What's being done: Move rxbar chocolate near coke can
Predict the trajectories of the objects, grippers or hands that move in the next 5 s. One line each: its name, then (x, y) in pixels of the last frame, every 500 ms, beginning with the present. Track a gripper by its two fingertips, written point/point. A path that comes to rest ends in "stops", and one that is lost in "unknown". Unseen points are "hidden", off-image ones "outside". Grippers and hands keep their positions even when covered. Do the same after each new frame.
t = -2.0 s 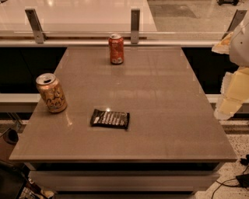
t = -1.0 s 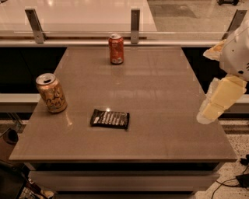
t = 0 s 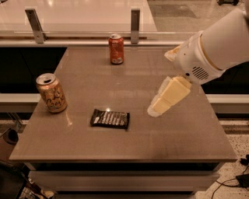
white gripper with yellow fingers: (152, 112)/(166, 55) (152, 115)/(166, 58) (153, 125)/(168, 69) (149, 135)/(164, 82) (145, 135)/(158, 86) (140, 132)/(152, 86) (137, 131)/(149, 87) (130, 134)/(144, 90) (122, 137)/(138, 93) (114, 141)/(131, 97) (109, 143)/(127, 100)

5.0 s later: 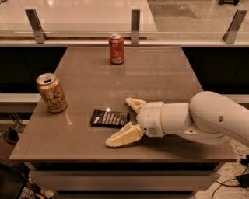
black rxbar chocolate bar: (110, 119) (110, 119) (110, 119) (111, 118) (113, 117) (130, 106) (145, 95) (158, 81) (169, 66) (170, 57) (164, 52)
white gripper with yellow fingers: (109, 143)/(127, 100) (107, 135)/(121, 104) (109, 124)/(115, 110) (109, 124)/(116, 110) (112, 122)/(118, 108) (127, 111)/(134, 98) (141, 99)/(149, 88) (154, 84)/(163, 74) (165, 69)/(174, 59) (166, 60)/(175, 51) (160, 55)/(168, 47)

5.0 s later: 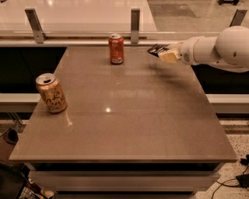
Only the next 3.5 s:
black rxbar chocolate bar: (164, 52) (155, 52) (148, 51) (142, 51) (138, 52) (134, 52) (133, 52) (134, 60)
white gripper with yellow fingers: (160, 55)/(168, 47) (151, 54)/(160, 47) (144, 53)/(153, 47) (138, 53)/(148, 47) (135, 54)/(144, 48) (131, 54)/(140, 49) (130, 54)/(139, 49) (129, 54)/(141, 49)

